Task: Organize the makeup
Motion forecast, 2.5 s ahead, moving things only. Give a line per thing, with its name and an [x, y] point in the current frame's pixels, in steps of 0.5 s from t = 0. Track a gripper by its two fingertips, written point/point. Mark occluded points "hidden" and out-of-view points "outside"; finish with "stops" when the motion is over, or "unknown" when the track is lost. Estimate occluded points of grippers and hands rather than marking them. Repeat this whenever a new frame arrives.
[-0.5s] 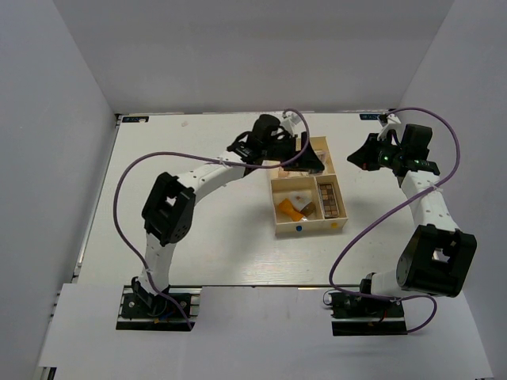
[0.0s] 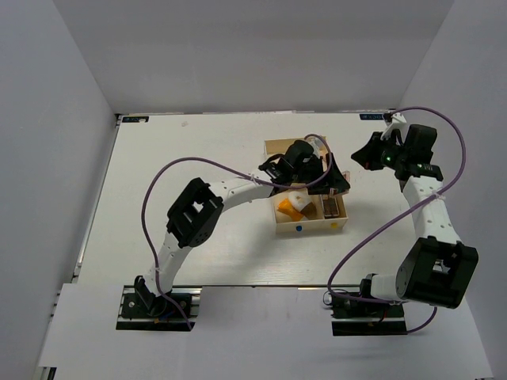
colorful eyeshadow palette: [339, 184] [334, 191] [333, 192] [327, 197] stops
robot's left gripper: [333, 190]/[348, 185] [326, 196]/[343, 191] [325, 198]/[344, 192] [325, 198]/[346, 190] [304, 187]/[327, 182] [248, 180]/[271, 178]
robot's right gripper: [353, 155]/[353, 155] [353, 156]/[353, 156] [353, 156]/[353, 156] [353, 157]/[353, 157] [346, 157]/[361, 155] [347, 160]/[368, 158]

